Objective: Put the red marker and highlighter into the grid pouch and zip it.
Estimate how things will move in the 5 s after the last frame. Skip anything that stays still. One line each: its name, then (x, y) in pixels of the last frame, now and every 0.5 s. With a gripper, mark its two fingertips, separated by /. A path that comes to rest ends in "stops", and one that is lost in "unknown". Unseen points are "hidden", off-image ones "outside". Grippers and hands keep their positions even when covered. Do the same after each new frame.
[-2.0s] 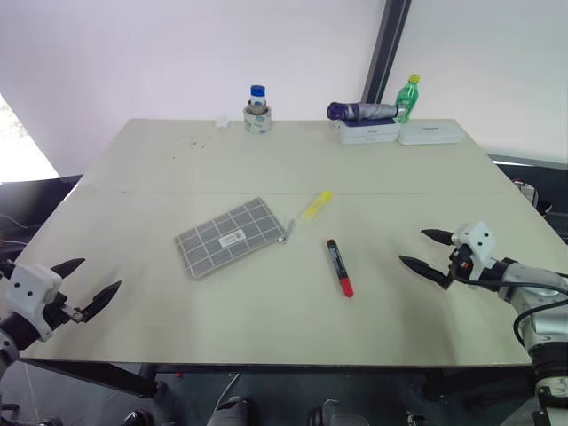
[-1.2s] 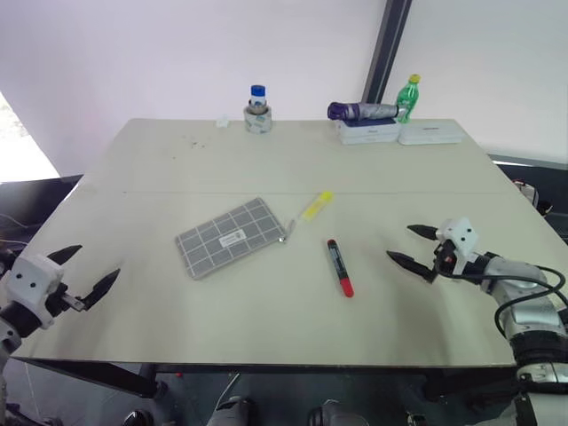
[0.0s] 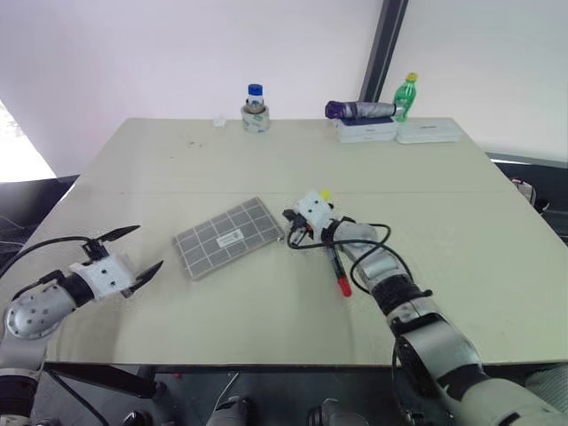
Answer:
grey grid pouch: (230, 238) (230, 238) (228, 238) (226, 237) (225, 235) (226, 231) (227, 225) (226, 214) (233, 218) (244, 229) (257, 231)
left gripper: (140, 226)/(163, 261) (166, 236)/(181, 271) (175, 234)/(186, 270) (183, 233)/(192, 269) (191, 237)/(195, 265) (196, 250)/(194, 257) (194, 243)/(194, 249) (188, 228)/(190, 234) (197, 234)/(199, 240) (213, 248)/(214, 255) (222, 249)/(222, 257)
right gripper: (294, 212)/(284, 229) (288, 220)/(275, 236) (288, 222)/(275, 238) (288, 223)/(276, 238) (288, 224)/(276, 239) (288, 212)/(275, 229) (287, 200)/(272, 219) (287, 215)/(272, 231) (278, 223)/(267, 233) (273, 230)/(269, 234) (249, 242)/(247, 245)

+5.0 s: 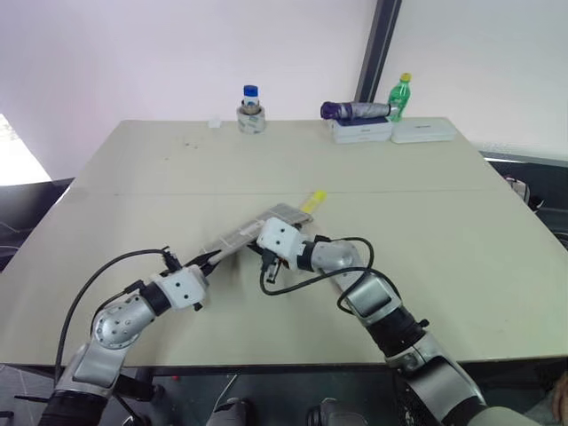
grey grid pouch: (257, 231) (267, 230) (275, 230) (278, 229) (272, 213) (256, 209) (249, 211) (250, 214) (252, 218) (258, 224) (263, 227)
red marker: hidden hidden hidden hidden (340, 268) (340, 268) (340, 268) (340, 268) (339, 214) (314, 229) (291, 237)
left gripper: (222, 249)/(222, 257) (231, 238)/(233, 245) (239, 239)/(242, 245) (240, 237)/(243, 244) (233, 228)/(236, 235) (215, 225)/(219, 231) (207, 228)/(211, 233) (209, 230)/(212, 235) (208, 232)/(211, 237) (215, 233)/(218, 239) (221, 237)/(225, 243)
right gripper: (249, 242)/(247, 245) (243, 248)/(240, 251) (236, 253)/(234, 256) (237, 251)/(234, 261) (253, 239)/(243, 270) (313, 247)/(297, 264) (351, 277)/(339, 284) (349, 280)/(341, 285) (357, 223)/(348, 231) (333, 232)/(328, 241) (310, 233)/(308, 243)

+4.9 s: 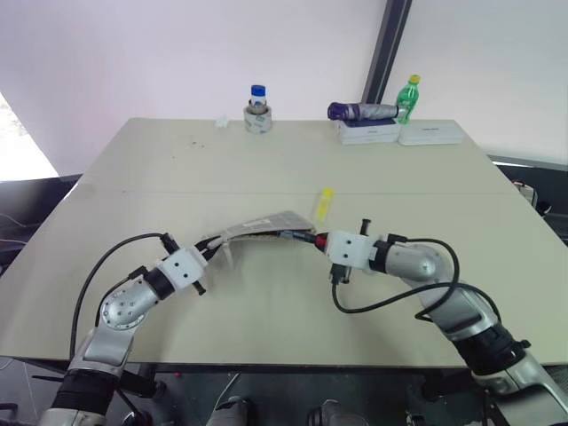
grey grid pouch: (262, 226) (269, 231) (266, 229) (267, 231) (256, 227) (244, 223) (239, 222) (241, 222) (244, 222) (251, 225) (252, 224)
red marker: (296, 236) (269, 239) (265, 237) (269, 229) (254, 226) (239, 222) (233, 222) (235, 221) (239, 221) (248, 223) (248, 223)
yellow highlighter: (324, 204) (324, 204) (324, 204) (323, 204) (321, 204) (318, 203) (313, 201) (318, 193) (337, 215) (343, 256) (343, 252)
left gripper: (220, 236)/(224, 242) (225, 241)/(229, 248) (222, 242)/(227, 249) (228, 242)/(232, 249) (213, 238)/(217, 245) (197, 235)/(202, 241) (191, 233)/(196, 239) (193, 232)/(198, 239) (196, 231)/(200, 238) (203, 231)/(208, 237) (203, 231)/(208, 237)
right gripper: (317, 234)/(314, 244) (285, 230)/(281, 241) (280, 226)/(277, 243) (287, 214)/(284, 252) (303, 211)/(291, 236) (319, 208)/(297, 220) (319, 207)/(300, 213) (326, 204)/(319, 207) (350, 222)/(341, 231) (360, 256)/(342, 274) (359, 255)/(346, 269)

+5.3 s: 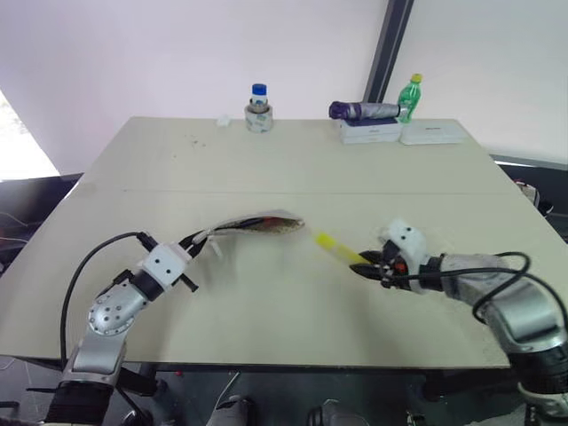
grey grid pouch: (252, 224) (265, 225) (275, 232) (281, 231) (278, 229) (286, 232) (294, 234) (285, 236) (268, 240) (264, 243) (260, 245)
red marker: (248, 223) (261, 224) (272, 230) (277, 228) (274, 227) (283, 230) (290, 233) hidden hidden hidden hidden
yellow highlighter: (343, 249) (306, 240) (289, 244) (284, 237) (281, 233) (290, 236) (298, 238) (299, 238) hidden hidden hidden
left gripper: (203, 231)/(208, 237) (218, 229)/(221, 236) (234, 237)/(236, 244) (240, 238)/(243, 245) (234, 233)/(237, 240) (241, 235)/(244, 241) (249, 238)/(252, 245) (244, 243)/(247, 250) (219, 248)/(226, 257) (180, 246)/(201, 260) (148, 244)/(181, 263)
right gripper: (359, 254)/(349, 266) (325, 242)/(317, 257) (305, 241)/(299, 256) (299, 226)/(293, 260) (310, 215)/(303, 256) (291, 236)/(277, 269) (265, 252)/(252, 271) (269, 256)/(264, 262) (309, 256)/(302, 266) (351, 244)/(336, 262) (384, 234)/(364, 259)

